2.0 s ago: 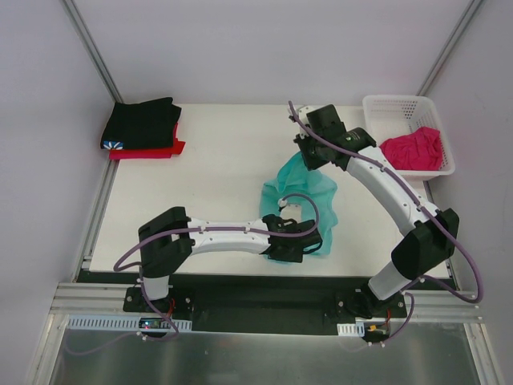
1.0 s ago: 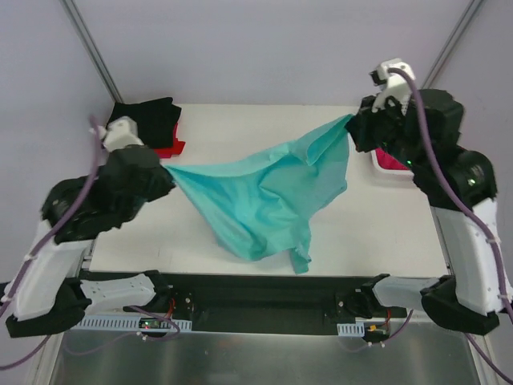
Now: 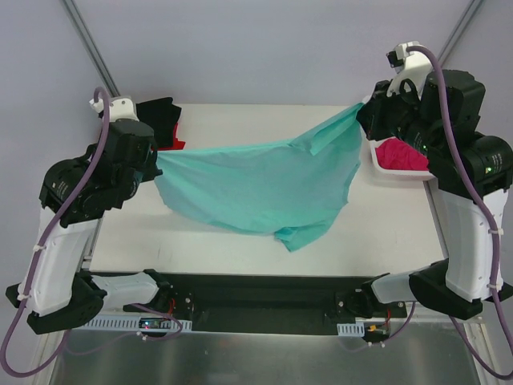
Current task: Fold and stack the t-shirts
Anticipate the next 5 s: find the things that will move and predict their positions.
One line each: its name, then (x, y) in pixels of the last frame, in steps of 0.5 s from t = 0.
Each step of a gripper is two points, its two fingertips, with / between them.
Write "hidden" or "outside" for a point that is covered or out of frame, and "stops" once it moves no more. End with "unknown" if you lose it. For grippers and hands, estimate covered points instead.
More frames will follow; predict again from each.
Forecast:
teal t-shirt: (273, 181) (273, 178) (261, 191) (261, 214) (277, 179) (268, 181) (270, 192) (273, 203) (284, 141) (276, 114) (267, 159)
robot's left gripper: (147, 159)/(148, 159) (149, 151)/(150, 150) (92, 163)/(93, 163) (138, 145)/(139, 145) (135, 147)/(136, 147) (127, 156)/(128, 156) (121, 170)/(122, 170) (156, 133)/(157, 133) (188, 80)/(189, 80) (192, 116)/(193, 116) (185, 213)/(186, 213)
robot's right gripper: (356, 112)/(356, 112) (360, 109)/(360, 109) (395, 134)/(395, 134) (366, 108)/(366, 108) (370, 101)/(370, 101) (384, 120)/(384, 120) (414, 142)/(414, 142) (367, 102)/(367, 102) (367, 63)/(367, 63) (349, 110)/(349, 110) (313, 225)/(313, 225)

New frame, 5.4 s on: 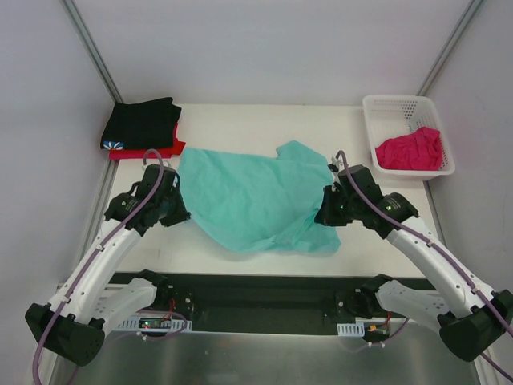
teal t-shirt: (260, 199) (272, 163) (284, 128) (281, 194) (253, 213) (280, 143) (277, 133) (268, 178) (271, 170) (283, 122) (265, 130)
robot's left gripper: (188, 216)/(188, 216) (194, 197)/(195, 197) (167, 82)/(168, 81) (65, 165)/(66, 165) (124, 106)/(125, 106) (192, 61)/(193, 61) (182, 108)/(182, 108) (193, 189)/(194, 189) (190, 153)/(190, 152) (208, 45)/(209, 45) (114, 63)/(115, 63)
robot's right gripper: (316, 219)/(316, 219) (319, 204)/(319, 204) (353, 81)/(353, 81) (449, 142)/(449, 142) (394, 95)/(394, 95) (352, 55)/(352, 55) (353, 100)/(353, 100) (320, 195)/(320, 195) (328, 159)/(328, 159) (338, 48)/(338, 48) (411, 59)/(411, 59)

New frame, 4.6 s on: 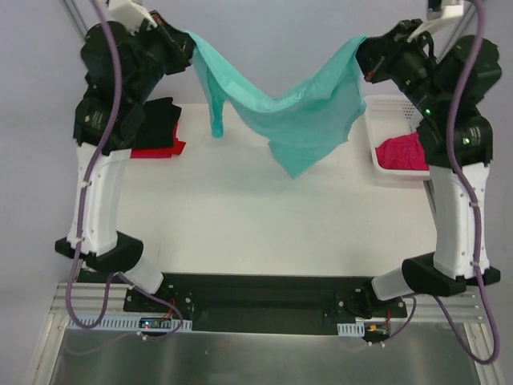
teal t-shirt: (286, 109) (257, 138) (274, 173) (267, 147) (261, 120) (271, 180) (281, 217) (287, 102) (279, 119) (269, 195) (266, 194)
robot's left gripper: (193, 36)/(194, 36) (102, 68)/(102, 68) (176, 50)/(177, 50) (195, 19)/(195, 19) (191, 90)/(192, 89) (191, 230)/(192, 230) (193, 205)/(194, 205) (195, 39)/(196, 39) (166, 137)/(167, 137) (157, 148)/(157, 148) (188, 93)/(189, 93)
robot's right gripper: (351, 40)/(351, 40) (427, 65)/(427, 65) (366, 37)/(366, 37) (370, 9)/(370, 9) (349, 88)/(349, 88) (332, 218)/(332, 218) (329, 203)/(329, 203) (353, 28)/(353, 28) (349, 142)/(349, 142) (347, 151)/(347, 151) (333, 88)/(333, 88)

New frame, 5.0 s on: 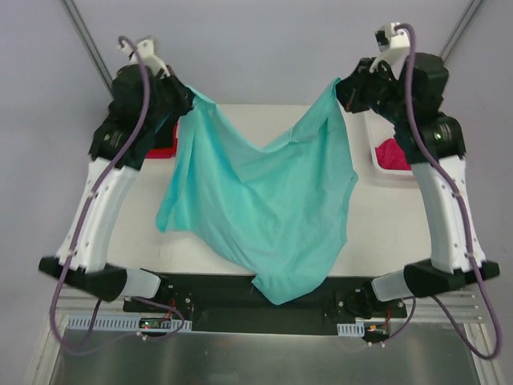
teal t-shirt: (266, 194) (268, 118) (264, 138) (256, 179) (249, 180) (252, 146) (245, 199) (253, 202) (277, 130) (253, 121) (259, 204)
robot's left gripper: (191, 91)/(191, 91) (194, 50)/(195, 50) (171, 137)/(171, 137) (105, 143)/(107, 143) (114, 103)/(115, 103) (99, 108)/(101, 108) (69, 162)/(70, 162) (133, 105)/(134, 105) (188, 48)/(189, 48) (184, 165)/(185, 165) (175, 263)/(202, 250)
robot's right gripper: (332, 86)/(332, 86) (355, 48)/(355, 48) (352, 121)/(352, 121) (375, 119)/(375, 119) (373, 102)/(373, 102) (378, 100)/(378, 100) (399, 136)/(399, 136) (368, 94)/(368, 94) (362, 47)/(362, 47) (323, 178)/(323, 178) (296, 280)/(324, 273)

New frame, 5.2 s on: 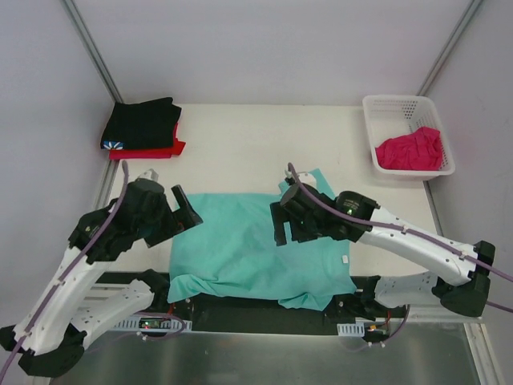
teal t-shirt: (261, 245) (261, 245) (261, 245) (262, 244) (264, 236) (267, 222) (271, 209) (273, 201) stops
robot's left gripper: (172, 234)/(201, 221) (213, 208)/(215, 208) (219, 209)/(219, 209) (222, 213)/(222, 213) (225, 200)/(225, 200) (227, 180)/(228, 179) (231, 154)/(231, 154) (219, 146)/(237, 138) (206, 185)/(233, 182) (202, 213)/(230, 212) (201, 233)/(231, 234)
robot's right gripper: (277, 238)/(306, 231) (321, 202)/(321, 202) (309, 206)/(309, 206) (305, 206)/(305, 206) (301, 195)/(301, 195) (302, 169)/(302, 169) (310, 148)/(310, 148) (308, 140)/(321, 147) (308, 188)/(331, 191) (312, 205)/(335, 206) (318, 205)/(321, 205)

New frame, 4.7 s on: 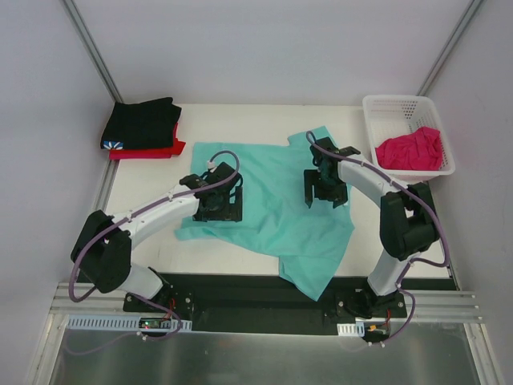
robot's left gripper: (206, 219)/(235, 219) (199, 233)/(228, 233) (201, 224)/(230, 222) (205, 223)/(233, 219) (200, 247)/(228, 243) (202, 235)/(232, 232) (211, 202)/(239, 198) (215, 204)/(242, 201) (212, 202)/(239, 198) (208, 202)/(235, 197) (207, 202)/(233, 197)
robot's right gripper: (311, 206)/(333, 206) (312, 186)/(312, 186) (310, 182)/(310, 182) (310, 182)/(310, 182) (309, 182)/(309, 182) (306, 181)/(310, 182) (312, 201)/(316, 201) (310, 231)/(310, 231) (307, 248)/(307, 248) (309, 250)/(309, 250) (317, 253)/(317, 253)

